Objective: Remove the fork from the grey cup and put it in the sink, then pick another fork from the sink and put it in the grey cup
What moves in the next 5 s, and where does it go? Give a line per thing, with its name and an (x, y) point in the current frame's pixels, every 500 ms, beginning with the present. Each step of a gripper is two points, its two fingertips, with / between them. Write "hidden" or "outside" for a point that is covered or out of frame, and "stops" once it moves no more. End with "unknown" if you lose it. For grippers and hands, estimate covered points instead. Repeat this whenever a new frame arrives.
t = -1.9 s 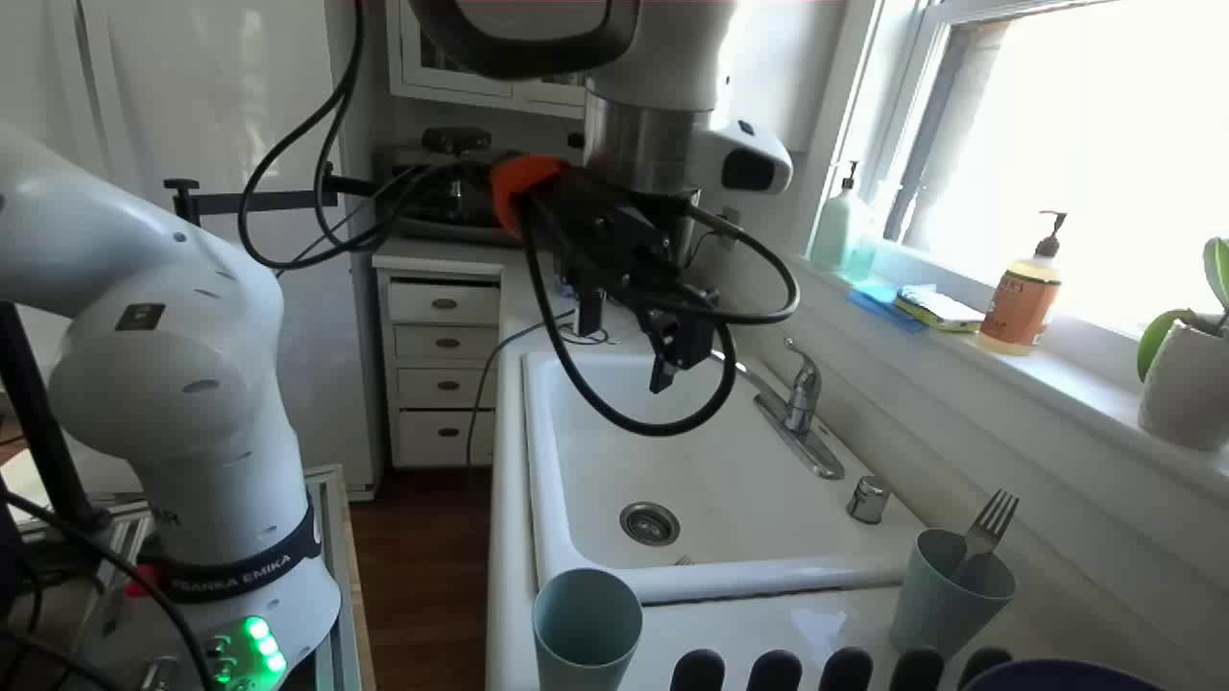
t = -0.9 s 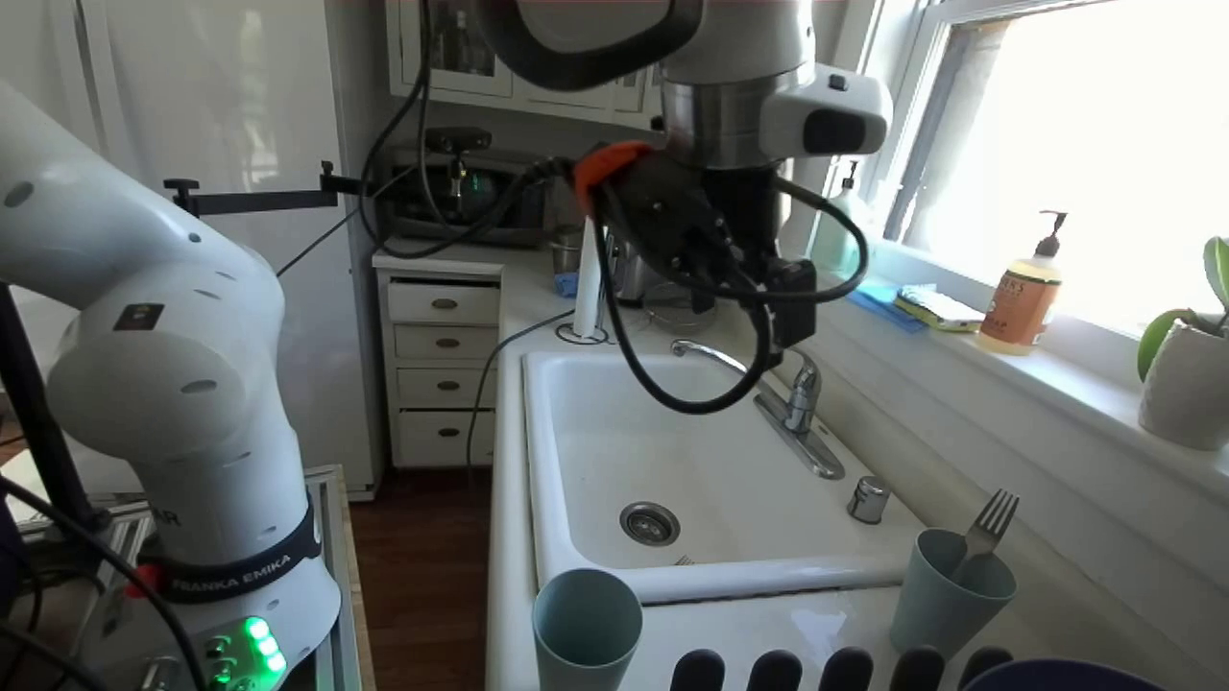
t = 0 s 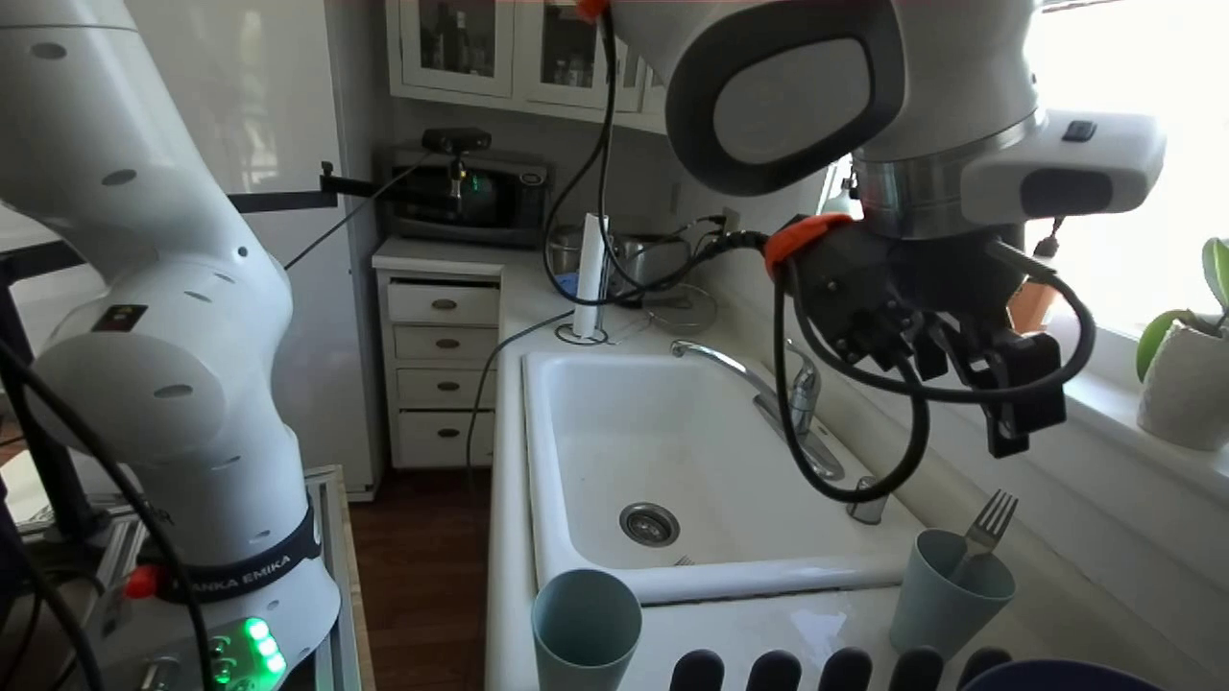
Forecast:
silver fork: (964, 559) (964, 559) (964, 559) (964, 559) (964, 559) (964, 559) (964, 560) (964, 564) (967, 564) (994, 552) (991, 481)
gripper: (1008, 449)/(937, 380) (963, 484)/(912, 410) (974, 489)/(955, 425) (1013, 520)/(1012, 462) (1012, 541)/(1017, 494) (1015, 532)/(1018, 513) (1015, 530)/(1018, 515) (1006, 529)/(1009, 509) (1009, 517)/(1009, 516) (1024, 504)/(1024, 503) (1065, 407)/(1065, 405)

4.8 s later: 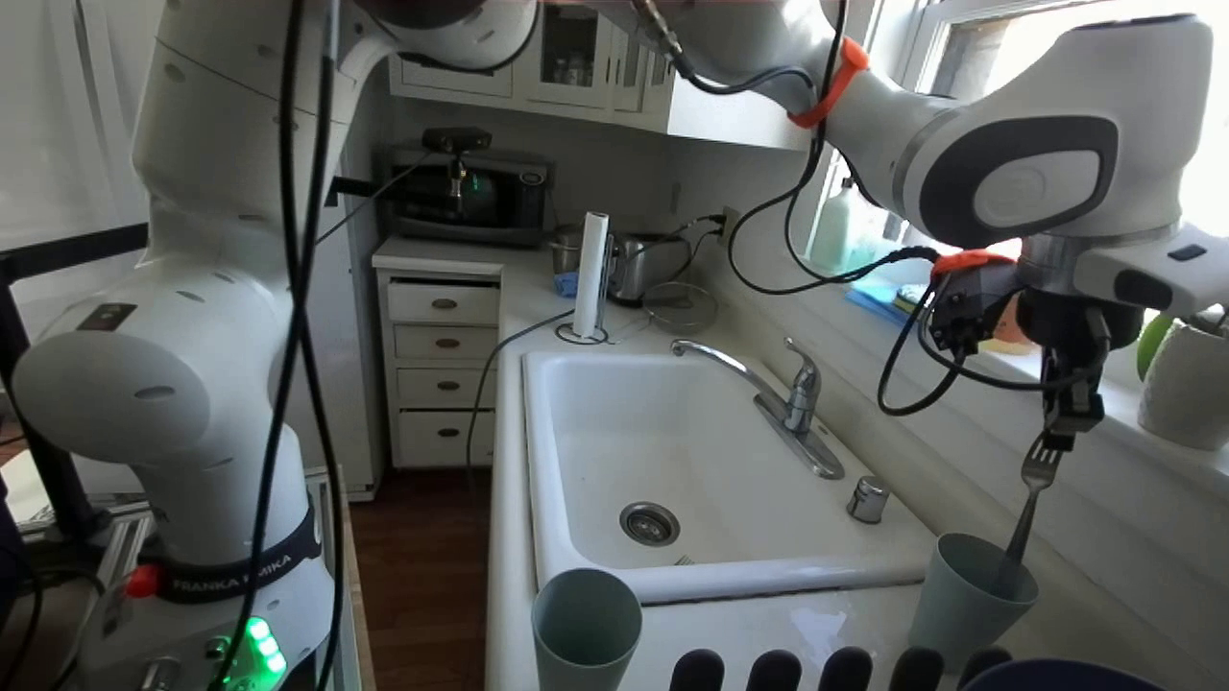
silver fork: (1024, 514) (941, 430) (854, 365) (745, 421) (721, 439) (700, 452) (662, 482) (644, 520) stops
gripper: (1056, 453)/(1055, 451) (1039, 340)/(1039, 338) (888, 304)/(888, 303) (791, 380)/(791, 378) (761, 415)/(761, 414) (756, 416)/(756, 415) (706, 455)/(706, 454) (689, 493)/(689, 492) (688, 500)/(688, 499) (696, 514)/(697, 508) (695, 531)/(695, 530)

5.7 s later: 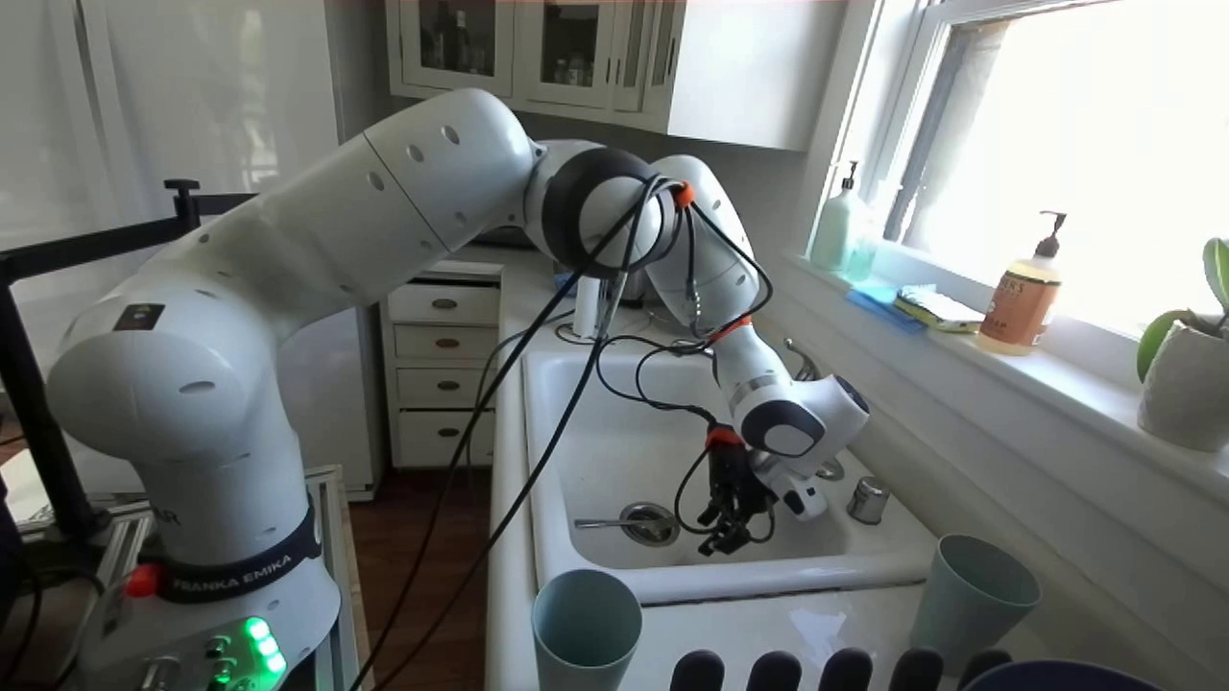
silver fork: (641, 578) (641, 578) (641, 578) (641, 578) (641, 578) (641, 578) (643, 572) (652, 541) (675, 505) (701, 483) (723, 485)
gripper: (702, 552)/(701, 526) (704, 575)/(700, 538) (699, 583)/(699, 549) (696, 582)/(700, 558) (694, 576)/(699, 555) (685, 571)/(689, 558) (691, 561)/(691, 560) (704, 538)/(704, 538) (727, 498)/(727, 498) (762, 447)/(762, 447) (782, 452)/(782, 452)

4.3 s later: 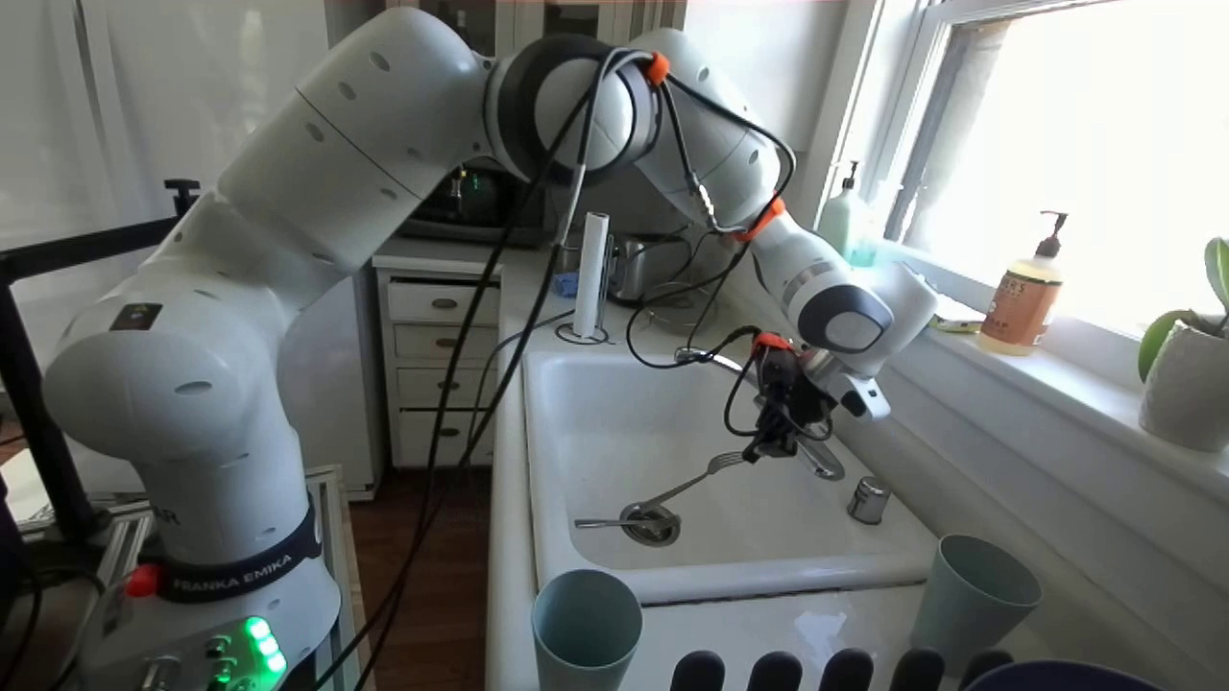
silver fork: (693, 482) (715, 484) (728, 488) (718, 498) (726, 506) (782, 491) (868, 431) (901, 423) (961, 431) (992, 455) (990, 498)
gripper: (747, 462)/(747, 461) (783, 450)/(783, 449) (782, 451)/(781, 451) (763, 465)/(763, 464) (767, 471)/(767, 471) (821, 441)/(821, 440) (917, 361)/(917, 360) (936, 352)/(936, 352) (1005, 329)/(1004, 329) (1027, 371)/(1026, 370) (1034, 412)/(1034, 411)

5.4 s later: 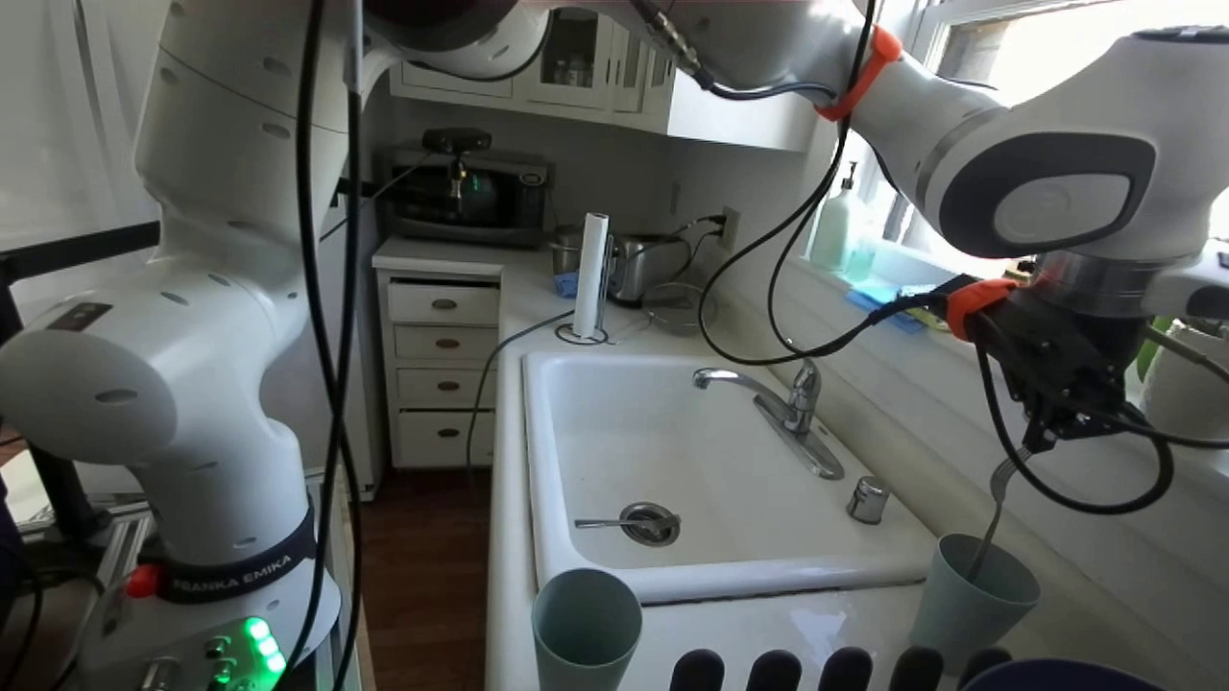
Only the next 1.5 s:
silver fork: (989, 532) (979, 556) (947, 582) (955, 595)
gripper: (1037, 450)/(1037, 450) (1030, 480)/(1028, 479) (1042, 495)/(1038, 491) (1072, 487)/(1033, 449)

